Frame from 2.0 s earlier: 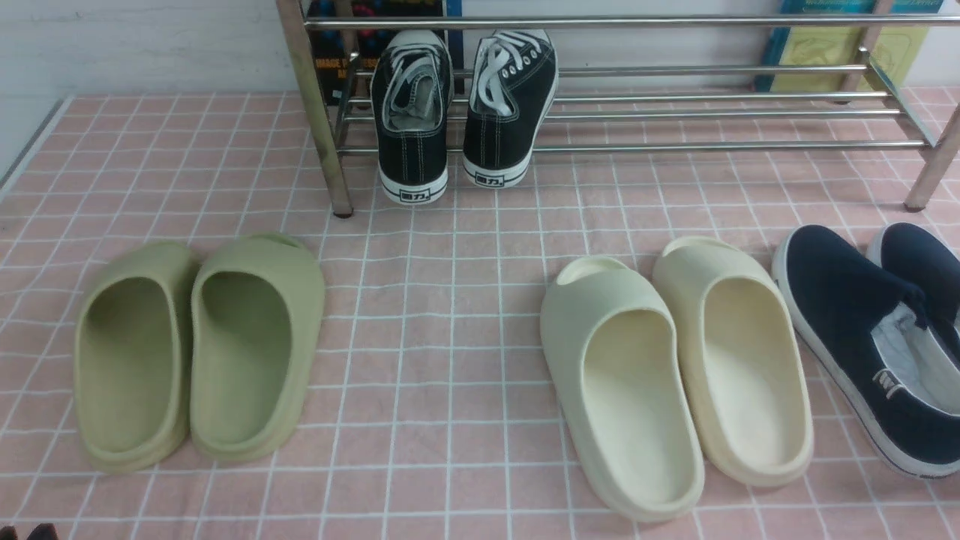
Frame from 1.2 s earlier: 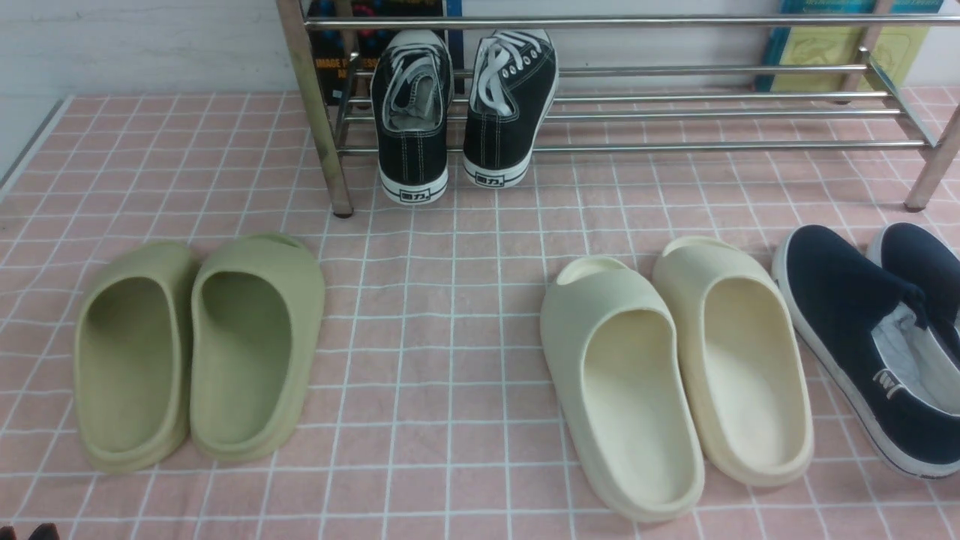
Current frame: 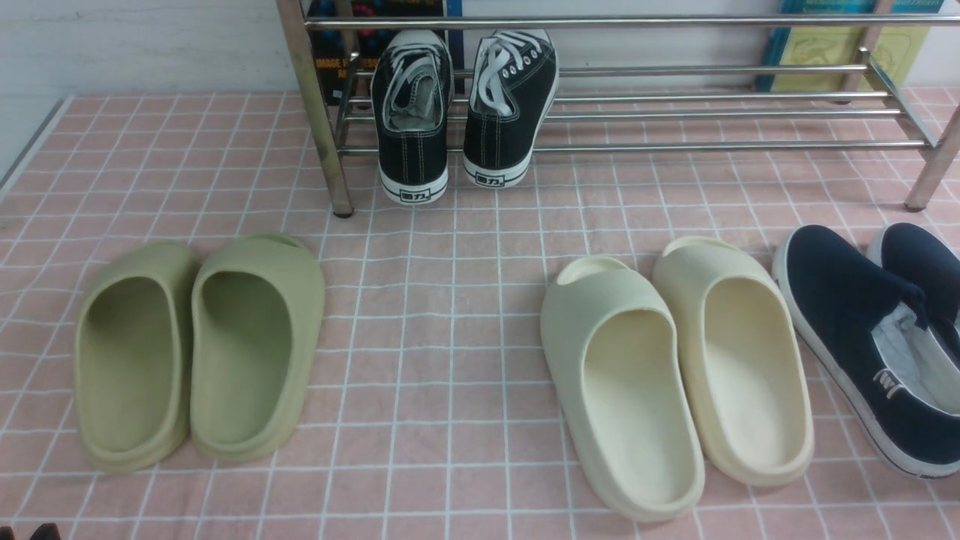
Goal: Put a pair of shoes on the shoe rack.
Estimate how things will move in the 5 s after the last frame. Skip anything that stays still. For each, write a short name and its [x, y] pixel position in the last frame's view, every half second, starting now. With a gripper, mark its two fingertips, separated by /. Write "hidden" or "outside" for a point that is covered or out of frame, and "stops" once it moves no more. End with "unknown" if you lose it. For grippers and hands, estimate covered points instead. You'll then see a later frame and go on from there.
navy canvas shoe: [885, 351] [885, 351] [885, 351] [884, 350] [881, 347] [876, 158] [789, 106] [763, 90] [753, 91] [742, 104] [742, 104]
robot's right gripper: outside outside outside [905, 392]/[958, 371] [885, 405]/[889, 403] [876, 215]/[880, 214] [777, 155]/[781, 154] [742, 132]/[745, 131] [730, 119]/[756, 113] [797, 109]/[852, 95] outside

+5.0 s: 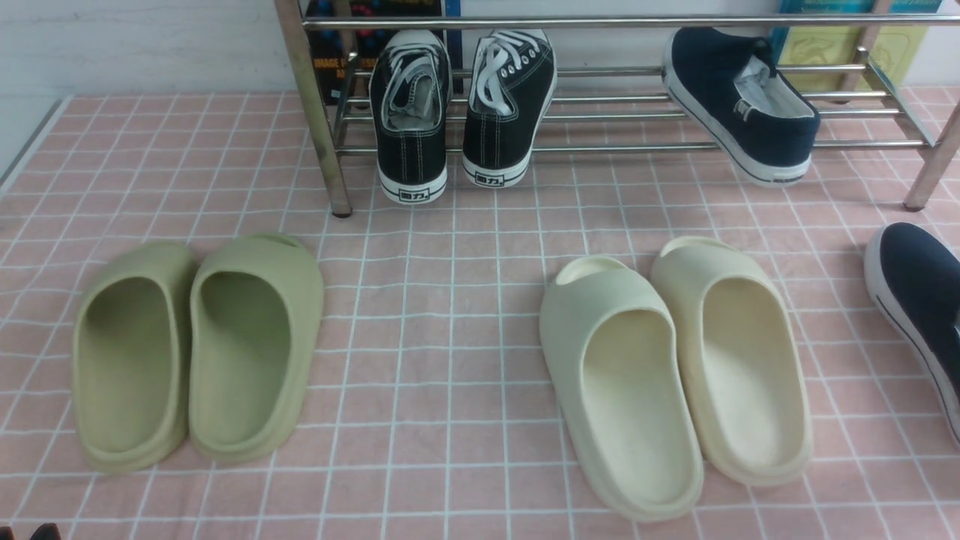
navy canvas shoe: [948, 333] [948, 333] [954, 274] [917, 181] [874, 131] [845, 96] [839, 89] [838, 89] [833, 89] [818, 89] [818, 89]
robot's right gripper: outside [941, 392]/outside outside [924, 208]/[927, 207] [859, 134]/[862, 133] [838, 114]/[841, 113] [836, 109]/[876, 95] [928, 125]/[946, 119] [885, 165]/[885, 165] [846, 161]/[846, 161] [939, 79]/[941, 78]

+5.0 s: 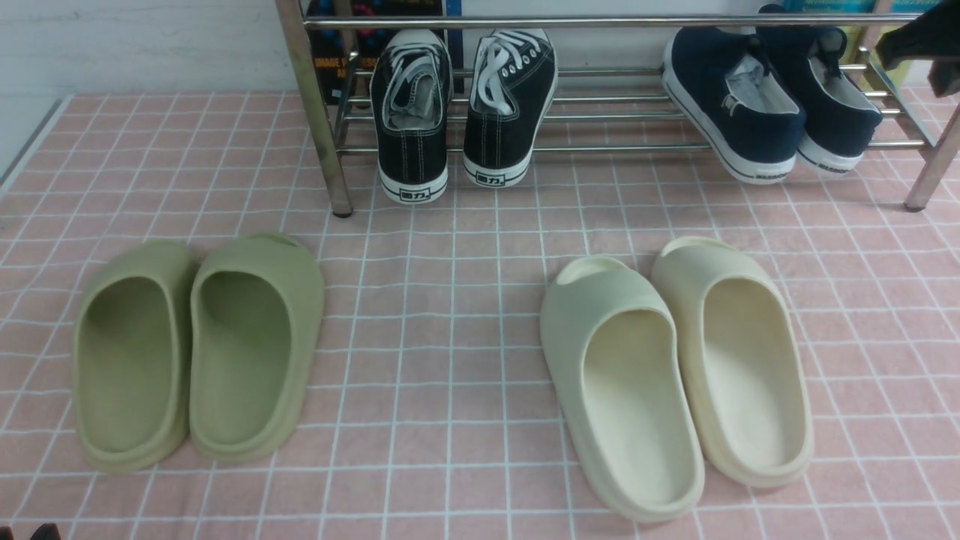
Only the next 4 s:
robot's right gripper: [939, 79]/[941, 78] outside outside outside outside outside stops

